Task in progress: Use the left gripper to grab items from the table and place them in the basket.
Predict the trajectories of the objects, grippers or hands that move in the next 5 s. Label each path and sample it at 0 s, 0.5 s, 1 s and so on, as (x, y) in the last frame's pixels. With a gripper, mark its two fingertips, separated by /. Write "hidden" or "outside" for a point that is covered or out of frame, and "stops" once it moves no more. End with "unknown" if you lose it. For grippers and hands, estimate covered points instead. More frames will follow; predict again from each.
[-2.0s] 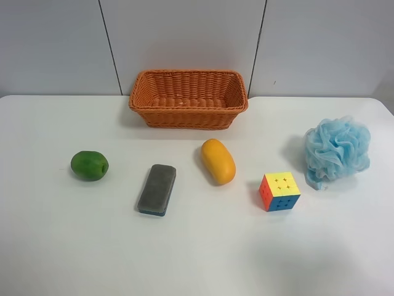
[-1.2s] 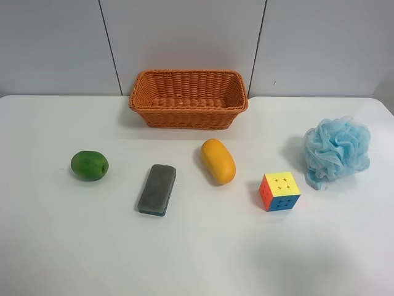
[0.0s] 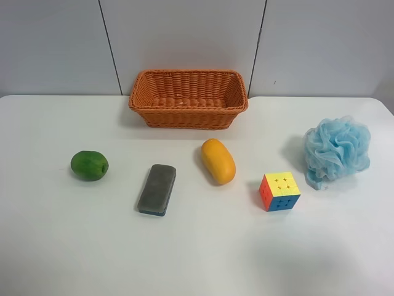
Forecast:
gray and blue board eraser: (157, 190) (157, 190) (157, 190) (157, 190) (157, 190) (157, 190) (153, 190) (153, 189) (151, 175) (162, 119) (182, 82)
left gripper: outside (2, 132)/(57, 135) (53, 154)/(107, 159) (103, 177)/(156, 182) (118, 192)/(169, 193) (127, 200)/(174, 200) (138, 198)/(166, 199) (138, 197)/(166, 199) (135, 183)/(164, 183) (142, 129)/(175, 130) (164, 88)/(194, 91)

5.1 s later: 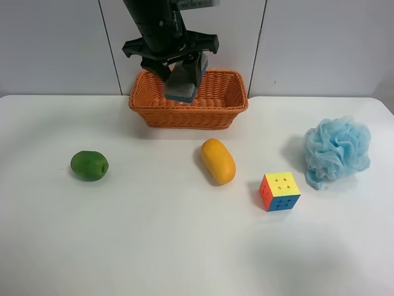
gray and blue board eraser: (186, 77) (182, 75) (181, 88) (184, 102) stops
left gripper: (168, 83)/(197, 86) (168, 79)/(191, 82) (168, 89)/(191, 92) (164, 94)/(201, 94) (141, 67)/(184, 67) (105, 55)/(154, 57) (54, 86)/(106, 88) (0, 133)/(52, 134) outside outside outside

